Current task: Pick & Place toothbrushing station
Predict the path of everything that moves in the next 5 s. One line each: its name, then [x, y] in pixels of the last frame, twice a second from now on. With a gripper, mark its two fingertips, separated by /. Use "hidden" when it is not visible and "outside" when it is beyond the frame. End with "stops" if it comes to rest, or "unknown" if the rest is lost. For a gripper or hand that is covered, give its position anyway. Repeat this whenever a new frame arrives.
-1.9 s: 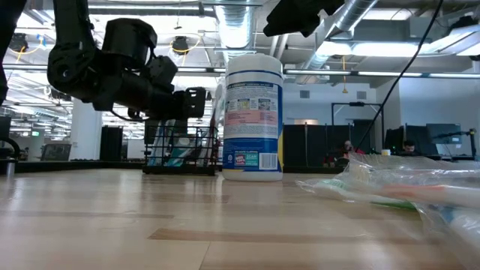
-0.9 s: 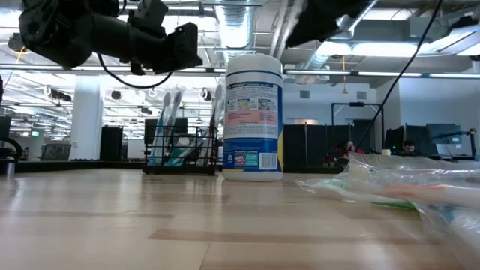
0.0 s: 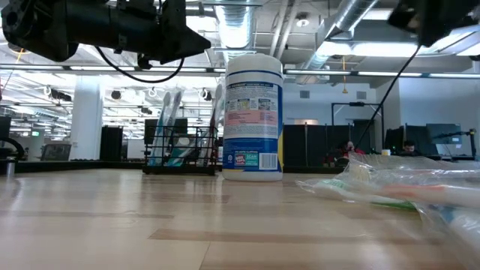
wrapped orange and white toothbrush: [429, 171] [429, 171] [429, 171] [429, 171] [429, 171] [429, 171] [428, 171] [418, 163] [402, 150] [367, 100] [319, 27]
robot's left gripper: [204, 49]/[210, 45] [204, 45]/[209, 41] [203, 37]/[207, 31] [202, 35]/[207, 28] [202, 35]/[206, 28] [202, 36]/[207, 30] [202, 37]/[207, 31] [202, 38]/[207, 32] [202, 38]/[207, 32] [202, 38]/[207, 31] [214, 24]/[216, 14]
robot's right gripper: [447, 24]/[424, 45] outside outside outside outside outside outside outside outside [413, 110]/[413, 110] [346, 44]/[346, 44]

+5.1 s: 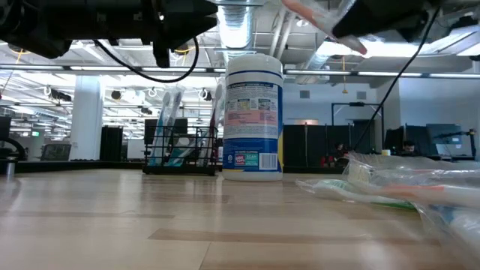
wrapped orange and white toothbrush: [309, 12] [291, 4] [283, 2] [278, 2] [273, 2] [252, 6] [221, 13] [190, 21] [171, 45] [163, 64] [160, 76]
robot's left gripper: [216, 21]/[217, 10] outside outside outside outside outside outside outside [167, 21]/[167, 21] [163, 41]/[163, 41] [161, 55]/[162, 55]
robot's right gripper: [335, 38]/[336, 38] [292, 11]/[292, 12] outside outside outside outside outside/[263, 2] stops

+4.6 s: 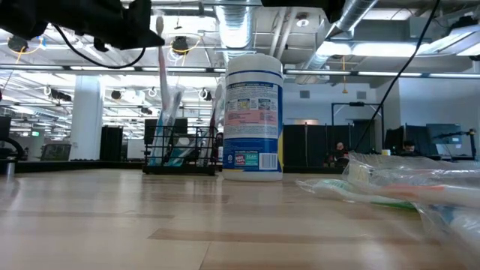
wrapped orange and white toothbrush: [163, 66] [160, 77] [160, 89] [158, 105] [155, 123] [154, 125] stops
robot's left gripper: [163, 42]/[163, 42] [162, 55]/[162, 55] [163, 66]/[164, 66] [160, 86]/[160, 86] [154, 102]/[155, 102] [154, 104]/[156, 103] [155, 111]/[157, 110] [154, 109]/[158, 108] [153, 108]/[160, 107] [152, 107]/[162, 104] [152, 86]/[162, 81]

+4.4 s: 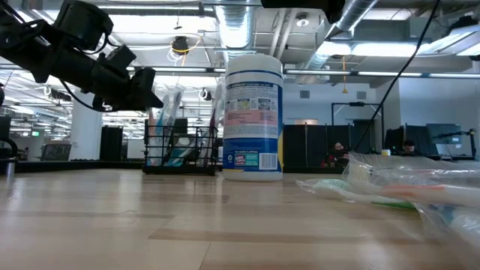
wrapped orange and white toothbrush: [437, 194] [437, 194] [437, 194] [437, 194] [437, 194] [437, 194] [437, 194] [437, 194] [396, 200] [369, 195] [363, 193]
wrapped blue and white toothbrush: [461, 219] [461, 219] [461, 219] [461, 219] [461, 219] [461, 219] [461, 219] [461, 219] [395, 221] [378, 218] [373, 216]
robot's left gripper: [152, 108]/[162, 105] [151, 89]/[162, 85] [148, 63]/[157, 57] [149, 49]/[153, 37] [149, 45]/[150, 29] [151, 42]/[153, 26] stops
robot's right gripper: outside/[263, 3] outside/[264, 6] [266, 2]/[268, 11] [342, 62]/[341, 72] [374, 101]/[373, 112] [396, 149]/[393, 161] [400, 154]/[396, 166] [395, 150]/[389, 172] [356, 173]/[360, 196] [318, 174]/[327, 189] [312, 178]/[312, 178]

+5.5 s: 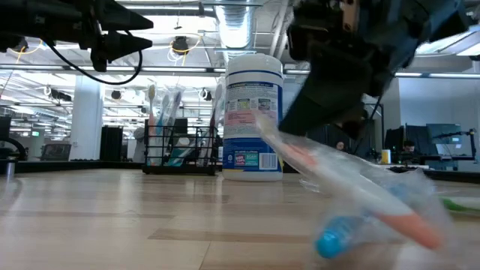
wrapped orange and white toothbrush: [345, 181] [288, 158] [294, 174] [301, 190] [303, 194] [302, 196] [299, 200] [282, 165] [262, 121] [241, 77] hidden
wrapped blue and white toothbrush: [364, 214] [331, 205] [331, 206] [331, 207] [331, 208] [333, 208] [339, 207] [341, 204] [341, 201] stops
robot's left gripper: [152, 42]/[153, 26] [157, 64]/[151, 44] [180, 94]/[175, 72] [189, 76]/[183, 51] [189, 77]/[183, 51] [189, 77]/[182, 52] [189, 78]/[182, 53] [188, 78]/[182, 53] [189, 78]/[182, 54] [189, 75]/[183, 51] [193, 52]/[186, 27]
robot's right gripper: [280, 134]/[280, 134] [250, 92]/[250, 92] [248, 90]/[248, 90] [272, 95]/[272, 99] [293, 113]/[294, 147] [289, 174]/[293, 198] [293, 199]/[300, 211] [297, 216]/[298, 217] [281, 178]/[282, 180] [282, 93]/[283, 95] [290, 3]/[290, 6]

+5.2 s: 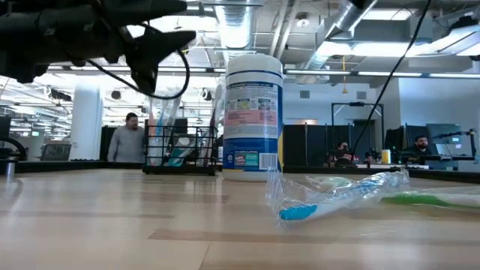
wrapped orange and white toothbrush: hidden hidden hidden hidden hidden hidden [181, 27] [181, 34] [189, 49] [195, 59] [200, 67]
robot's left gripper: [194, 34]/[186, 9] outside outside outside outside outside outside [172, 10]/[172, 9] [188, 26]/[188, 26] [196, 57]/[196, 57] [198, 58]/[199, 58]
robot's right gripper: outside outside outside outside outside outside outside [245, 36]/[249, 44] [247, 59]/[251, 66] stops

